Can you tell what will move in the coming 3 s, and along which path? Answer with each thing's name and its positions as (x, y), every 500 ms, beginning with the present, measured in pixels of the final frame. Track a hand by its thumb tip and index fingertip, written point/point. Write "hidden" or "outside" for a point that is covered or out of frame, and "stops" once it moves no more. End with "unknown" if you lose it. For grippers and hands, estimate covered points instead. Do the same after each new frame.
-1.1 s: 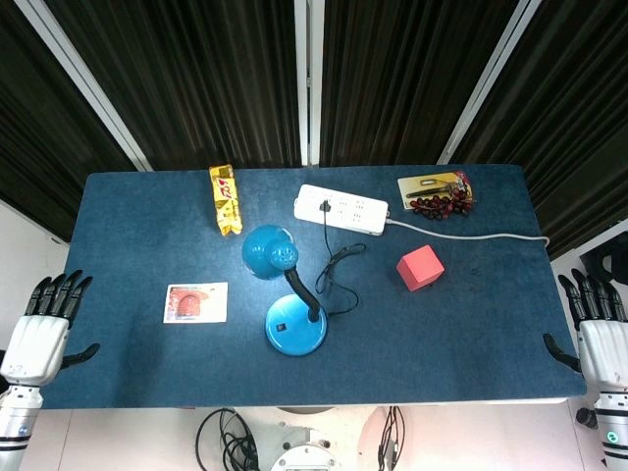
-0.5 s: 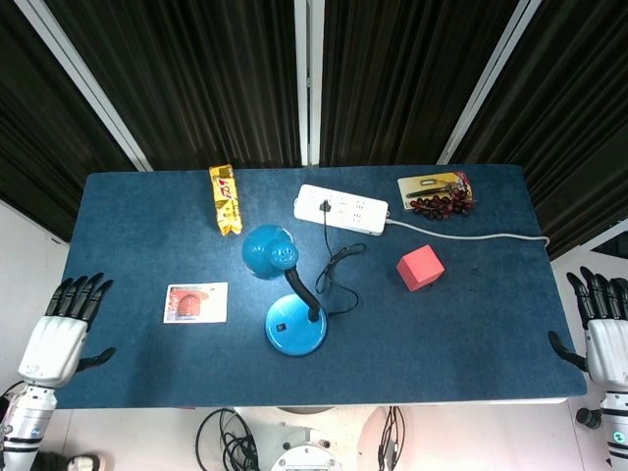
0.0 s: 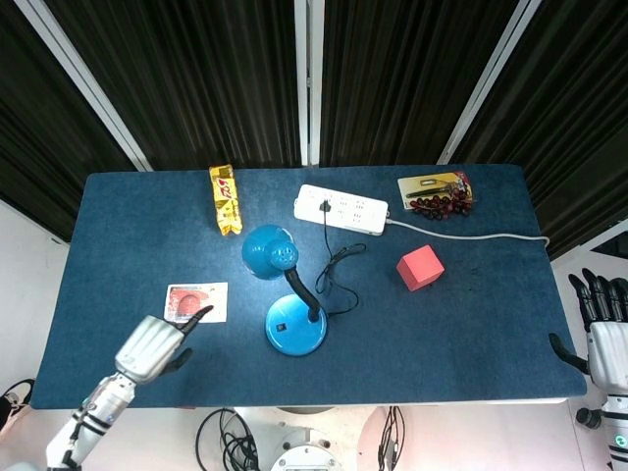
left robot hand: (190, 350)/(212, 306) (239, 359)/(270, 323) (247, 357)/(278, 324) (249, 359)/(280, 326) (249, 358)/(282, 327) (236, 347)/(263, 312) (215, 332)/(233, 289)
right robot hand: (551, 335)/(570, 275) (560, 337)/(582, 278) stops

